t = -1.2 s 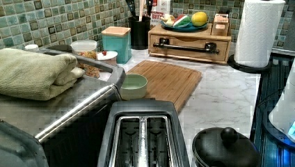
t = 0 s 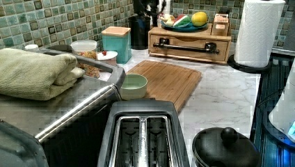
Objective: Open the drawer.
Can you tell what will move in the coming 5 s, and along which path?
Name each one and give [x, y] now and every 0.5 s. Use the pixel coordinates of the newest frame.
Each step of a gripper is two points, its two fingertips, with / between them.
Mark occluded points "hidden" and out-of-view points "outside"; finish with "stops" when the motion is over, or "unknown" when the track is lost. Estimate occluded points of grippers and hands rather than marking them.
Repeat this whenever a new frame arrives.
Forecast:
wooden drawer with black handle: [189, 47] [189, 47] [189, 47] [189, 47] [189, 47] [189, 47] [189, 47] [189, 47] [188, 48] [187, 49] [185, 54]
black robot gripper: [140, 28]/[155, 25] [150, 30]/[162, 26] [161, 31]/[169, 27] [171, 33]/[177, 28] [171, 40]/[179, 33] [168, 48]/[178, 40] [171, 59]/[178, 48] [175, 64]/[180, 51] [173, 65]/[178, 53] [167, 68]/[175, 56] [164, 78]/[171, 63]

